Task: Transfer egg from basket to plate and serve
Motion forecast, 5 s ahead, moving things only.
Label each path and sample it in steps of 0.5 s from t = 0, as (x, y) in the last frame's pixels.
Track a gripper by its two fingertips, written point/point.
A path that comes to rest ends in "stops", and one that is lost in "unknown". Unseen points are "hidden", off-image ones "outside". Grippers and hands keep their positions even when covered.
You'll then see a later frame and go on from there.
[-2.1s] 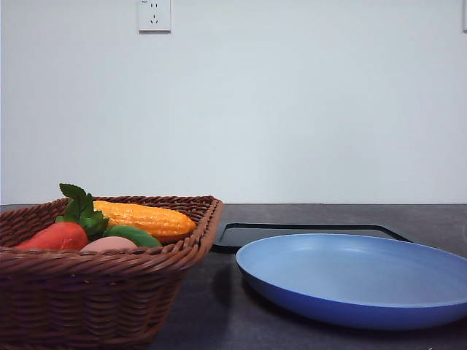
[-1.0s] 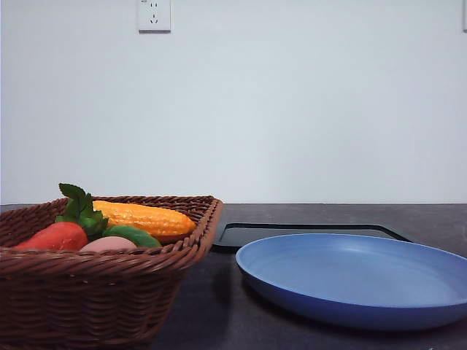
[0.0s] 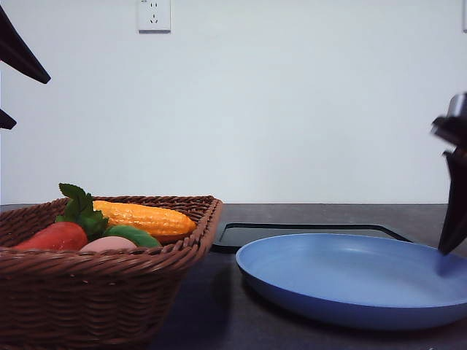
brown egg: (109, 253) (109, 253) (109, 253) (109, 253) (107, 254) (130, 191) (154, 129) (233, 64) (296, 83) (319, 141) (323, 149)
blue plate: (361, 281) (363, 262) (365, 244) (381, 186) (384, 184) (381, 183) (378, 181) (366, 171) (357, 167) (355, 171) (356, 176)
robot's left gripper: (24, 117)/(47, 86) (24, 117)/(47, 86) (46, 115)/(70, 72) (82, 180)/(119, 156) (97, 277)/(139, 267) (101, 290)/(125, 286) (114, 220)/(133, 217) (242, 54)/(260, 41) (322, 121)/(346, 112) (319, 157)/(353, 149) (315, 158)/(359, 147)
robot's right gripper: (438, 247)/(463, 261) (437, 278)/(437, 278) (441, 223)/(441, 223) (462, 166)/(462, 166) (465, 165)/(465, 165) (465, 165)/(465, 165) (464, 166)/(464, 166) (447, 159)/(447, 159) (444, 165)/(444, 165) (444, 166)/(444, 166) (448, 169)/(448, 169)

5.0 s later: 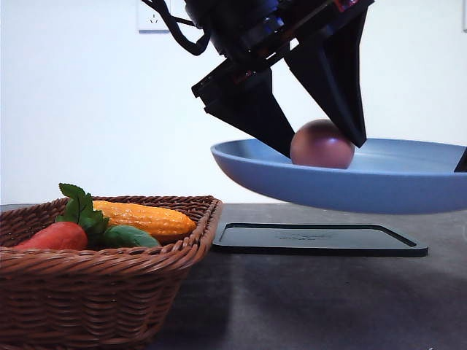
brown egg: (323, 149) (311, 174) (313, 190) (316, 207) (318, 221) stops
blue plate: (356, 176) (356, 195) (341, 206) (326, 217) (314, 226) stops
robot's left gripper: (315, 158)/(359, 147) (276, 80)/(314, 59) outside outside outside outside (58, 33)/(58, 33) (27, 86)/(27, 86) outside outside outside
robot's right gripper: (448, 169)/(448, 169) (448, 187)/(448, 187) (390, 183)/(390, 183) (365, 215)/(365, 215) (361, 222)/(373, 230) (375, 174)/(382, 179) (366, 55)/(366, 55) (393, 20)/(393, 20) (403, 75)/(403, 75) (402, 70)/(402, 70) (402, 70)/(402, 70)

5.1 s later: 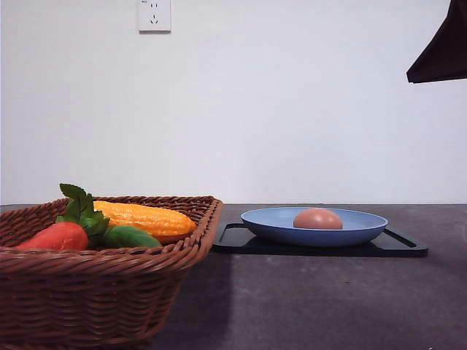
robot's right gripper: (402, 70)/(402, 70) (402, 70)/(402, 70) (402, 70)/(402, 70) (404, 70)/(404, 70) outside outside outside stops

